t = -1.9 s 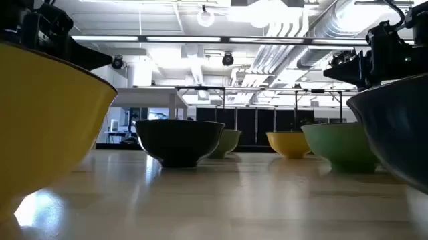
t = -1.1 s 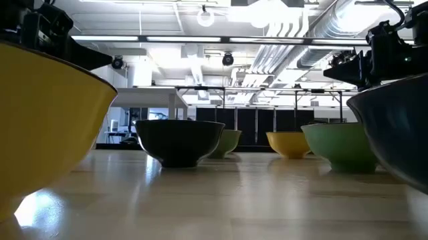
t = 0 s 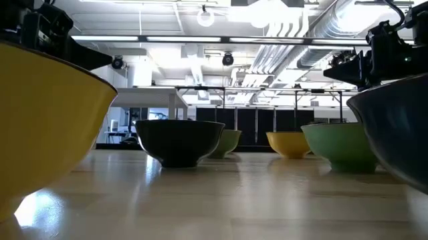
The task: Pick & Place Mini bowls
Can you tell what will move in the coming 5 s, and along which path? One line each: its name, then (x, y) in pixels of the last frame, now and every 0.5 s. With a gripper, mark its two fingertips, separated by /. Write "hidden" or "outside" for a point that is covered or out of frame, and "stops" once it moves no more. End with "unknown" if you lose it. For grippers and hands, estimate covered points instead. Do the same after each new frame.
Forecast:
robot's left gripper: (112, 59)/(112, 59) (112, 54)/(112, 54) (112, 46)/(112, 46) (114, 44)/(114, 44) (116, 73)/(116, 73) (136, 74)/(136, 74) (87, 76)/(87, 76) (14, 89)/(17, 88) (11, 103)/(40, 102) (16, 134)/(39, 132) (32, 142)/(37, 141)
robot's right gripper: (325, 75)/(325, 75) (325, 75)/(325, 75) (325, 75)/(325, 75) (325, 74)/(325, 74) (326, 64)/(326, 64) (329, 50)/(329, 50) (327, 58)/(327, 58) stops

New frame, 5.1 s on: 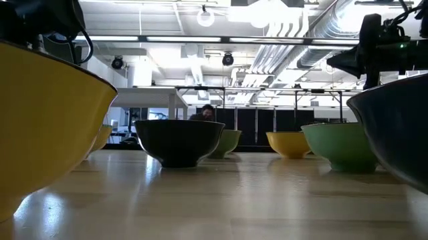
yellow bowl: (78, 141) (122, 20) (151, 39) (161, 70) (161, 86) stops
robot's left gripper: (37, 140)/(38, 140) (114, 38)/(115, 36) (139, 45)/(140, 44) (149, 82)/(149, 82) (146, 91)/(147, 90) (147, 91)/(148, 90) (148, 92)/(150, 91) (142, 81)/(152, 76) (135, 38)/(139, 35) (149, 37)/(149, 37) (145, 43)/(145, 43)
robot's right gripper: (328, 61)/(328, 61) (327, 65)/(327, 65) (327, 68)/(327, 68) (327, 68)/(327, 68) (327, 68)/(327, 68) (327, 69)/(327, 69) (327, 69)/(327, 69) (327, 69)/(327, 69) (325, 67)/(325, 67) (323, 65)/(323, 65) (336, 71)/(338, 76)

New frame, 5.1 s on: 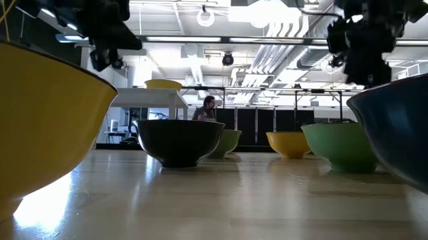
green bowl: (351, 146) (351, 146) (351, 146) (350, 146) (344, 145) (321, 119) (291, 85) (262, 68) (234, 60) (210, 55) (201, 54)
robot's left gripper: (142, 46)/(142, 46) (149, 49)/(149, 49) (157, 51)/(157, 51) (155, 50)/(155, 50) (147, 41)/(147, 41) (148, 43)/(148, 43) (157, 41)/(159, 32) (174, 45)/(183, 26) (175, 55)/(187, 39) (180, 53)/(189, 40) (175, 59)/(176, 59)
robot's right gripper: (347, 77)/(349, 86) (414, 92)/(385, 101) (378, 98)/(380, 112) (370, 133)/(376, 139) (367, 134)/(370, 137) (350, 139)/(352, 141) (313, 99)/(314, 99) (257, 77)/(258, 77) (233, 62)/(234, 62) (225, 55)/(226, 56) (218, 47)/(223, 52)

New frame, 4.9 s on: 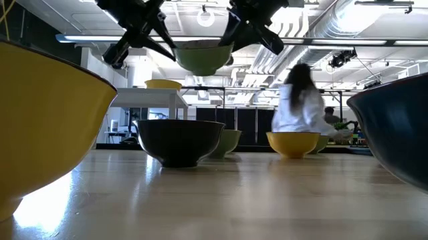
green bowl: (203, 57) (190, 48) (153, 41) (127, 52) (117, 68) (116, 81) (114, 87) stops
robot's left gripper: (178, 56)/(179, 54) (168, 59)/(168, 58) (129, 39)/(129, 39) (102, 50)/(102, 50) (99, 63)/(99, 63) (100, 77)/(100, 76) (100, 83)/(101, 83) (102, 83)/(103, 83) (102, 86)/(103, 86) (101, 82)/(106, 80) (97, 64)/(106, 59)
robot's right gripper: (220, 50)/(223, 53) (226, 19)/(235, 33) outside/(242, 0) outside outside outside outside outside outside outside outside

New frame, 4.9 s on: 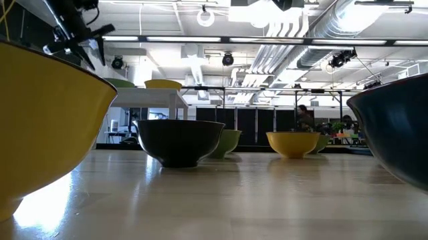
black bowl: (179, 142) (179, 142) (179, 142) (179, 142) (179, 142) (179, 142) (178, 142) (177, 140) (177, 138) (171, 125) (149, 66)
robot's left gripper: (96, 68)/(105, 64) (108, 37)/(112, 34) (135, 37)/(135, 36) (182, 15)/(182, 15) (168, 47)/(168, 47) (170, 75)/(170, 75) (153, 92)/(159, 86) (149, 110)/(162, 99) (152, 140)/(166, 132) (155, 121)/(156, 121) (145, 48)/(145, 47)
robot's right gripper: outside outside outside outside (264, 15)/(264, 15) (279, 34)/(279, 34) (281, 29)/(281, 29) stops

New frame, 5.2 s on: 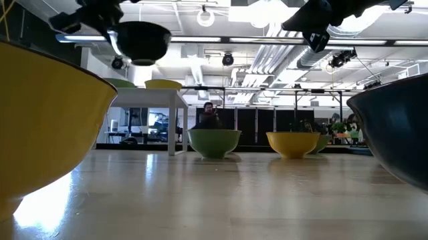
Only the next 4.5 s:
black bowl: (140, 43) (122, 61) (121, 72) (125, 79) stops
yellow bowl: (293, 144) (293, 144) (293, 144) (293, 144) (293, 144) (293, 144) (293, 144) (293, 144) (289, 115) (278, 78)
robot's left gripper: (122, 50)/(122, 49) (102, 59)/(102, 59) (103, 71)/(103, 71) (107, 77)/(109, 76) (97, 73)/(108, 71) (116, 42)/(121, 39) (159, 20)/(159, 20) (163, 20)/(163, 19) (160, 26)/(160, 26) (160, 26)/(160, 26)
robot's right gripper: (283, 27)/(283, 27) (282, 28)/(282, 28) (281, 27)/(281, 27) (281, 29)/(281, 29) (280, 30)/(280, 30) (281, 36)/(281, 36) (322, 79)/(327, 81) (305, 130)/(318, 137) (303, 138)/(304, 138) (292, 83)/(293, 84)

